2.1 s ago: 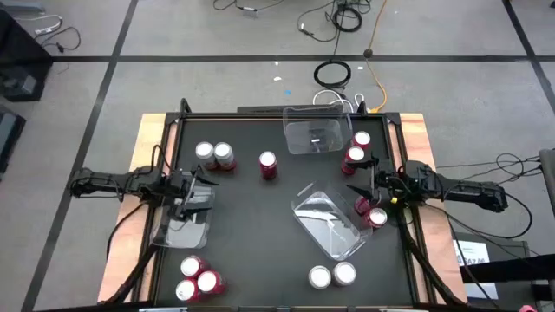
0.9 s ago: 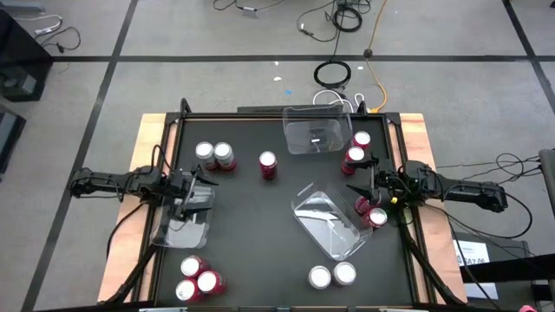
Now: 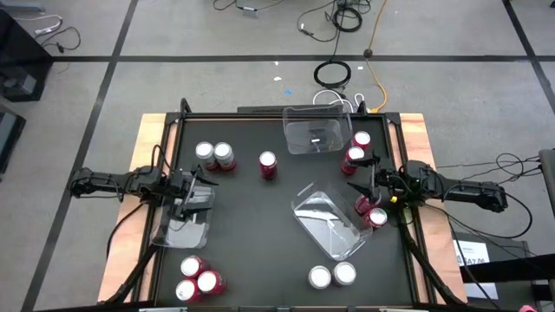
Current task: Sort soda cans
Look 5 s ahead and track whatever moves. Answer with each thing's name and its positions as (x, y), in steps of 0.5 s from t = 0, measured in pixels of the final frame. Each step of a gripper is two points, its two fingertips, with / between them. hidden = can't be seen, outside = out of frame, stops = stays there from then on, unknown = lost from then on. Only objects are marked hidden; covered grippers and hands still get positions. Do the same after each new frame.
robot's right gripper: (346, 180)/(348, 160) (348, 175)/(349, 158) (349, 169)/(350, 156) (359, 141)/(361, 130) (335, 166)/(350, 154) (334, 191)/(350, 177) (331, 200)/(346, 189) (335, 204)/(342, 200) (334, 199)/(335, 199) (337, 210)/(337, 210) (340, 217)/(340, 217)

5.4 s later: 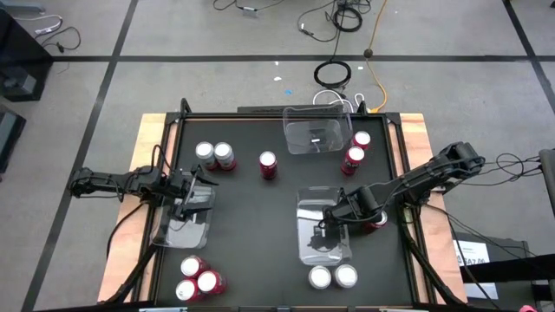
clear plastic tray: (317, 130) (317, 130) (317, 130) (317, 130) (317, 130) (317, 130) (317, 130) (319, 124) (327, 111) (303, 129) (274, 183)
robot's right gripper: (344, 220)/(344, 220) (342, 219)/(344, 219) (342, 202)/(349, 201) (319, 158)/(324, 154) (329, 153)/(331, 147) (320, 144)/(320, 138) (318, 147)/(317, 141) (317, 144)/(317, 144) (324, 132)/(324, 132) (307, 158)/(307, 158) (289, 206)/(289, 206)

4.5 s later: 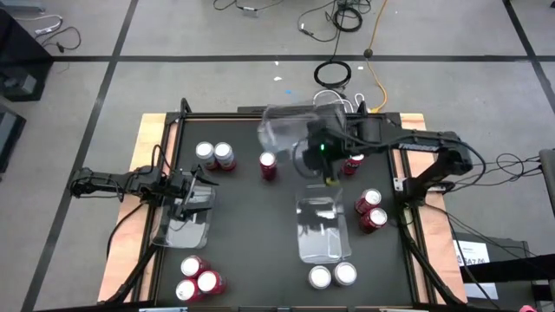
clear plastic tray: (322, 224) (322, 224) (322, 224) (322, 224) (322, 224) (329, 222) (333, 221) stops
clear plastic tray: (303, 129) (274, 183) (268, 225) (264, 236) (264, 226) (274, 216) stops
robot's left gripper: (219, 187)/(211, 210) (219, 187)/(211, 210) (219, 187)/(211, 210) (219, 187)/(211, 210) (219, 187)/(211, 210) (219, 187)/(211, 210) (219, 187)/(211, 210) (219, 187)/(211, 210) (219, 187)/(211, 210) (219, 187)/(211, 210) (216, 181)/(204, 196)
robot's right gripper: (307, 158)/(307, 158) (289, 206)/(289, 206) (291, 236)/(291, 236) (288, 241)/(288, 241) (288, 229)/(288, 229) (299, 222)/(298, 222) (303, 225)/(298, 223) (304, 226)/(299, 221) (318, 202)/(320, 196) (313, 205)/(316, 203) (316, 199)/(319, 196)

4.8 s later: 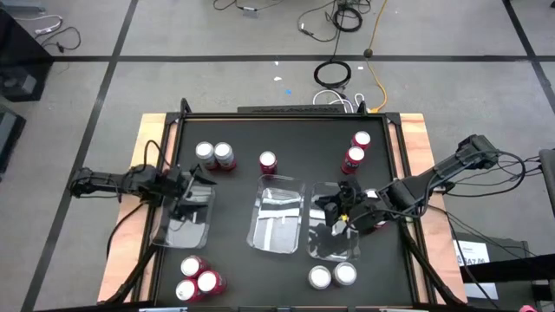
clear plastic tray: (185, 211) (185, 211) (185, 211) (185, 211) (185, 211) (185, 211) (187, 211) (198, 211) (209, 211) (223, 218) (233, 224)
robot's left gripper: (217, 185)/(207, 207) (210, 156)/(204, 165) (210, 156)/(218, 166) (207, 188)/(224, 197) (195, 203)/(215, 209) (195, 213)/(215, 219) (199, 224)/(208, 226) (209, 223)/(209, 223) (231, 223)/(231, 223) (250, 230)/(250, 230) (258, 237)/(259, 236)
robot's right gripper: (315, 201)/(318, 199) (318, 198)/(322, 195) (318, 201)/(322, 197) (324, 215)/(327, 211) (327, 222)/(330, 218) (326, 221)/(329, 216) (326, 221)/(329, 217) (325, 222)/(328, 217) (324, 223)/(327, 218) (327, 227)/(330, 222) (333, 230)/(335, 224)

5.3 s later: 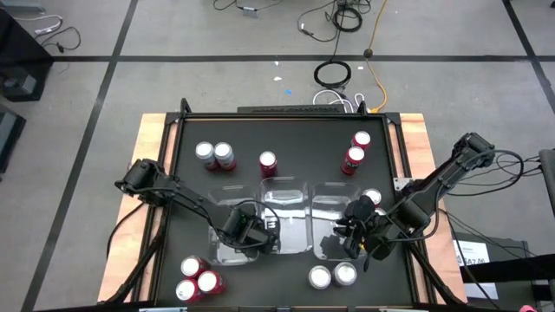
robot's left gripper: (258, 237)/(260, 237) (258, 237)/(260, 237) (256, 241)/(258, 241) (255, 237)/(257, 237) (257, 238)/(259, 238) (258, 238)/(259, 238) (258, 237)/(259, 238) (258, 237)/(260, 237) (254, 236)/(262, 236) (249, 235)/(259, 236) (247, 214)/(256, 217)

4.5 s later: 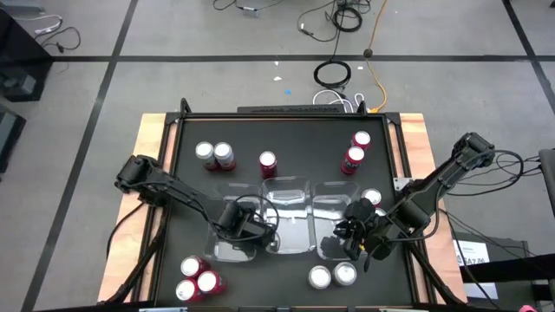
robot's left gripper: (249, 235)/(259, 236) (247, 214)/(256, 217) (234, 204)/(236, 216) (216, 200)/(217, 212) (218, 185)/(217, 197) (214, 183)/(212, 194) stops
robot's right gripper: (333, 233)/(336, 227) (333, 232)/(336, 227) (329, 228)/(332, 225) (314, 221)/(314, 221) (288, 210)/(288, 210) (279, 222)/(279, 222) (271, 237)/(271, 237) (268, 245)/(268, 245) (262, 256)/(262, 256) (272, 242)/(272, 242) (309, 241)/(309, 241)

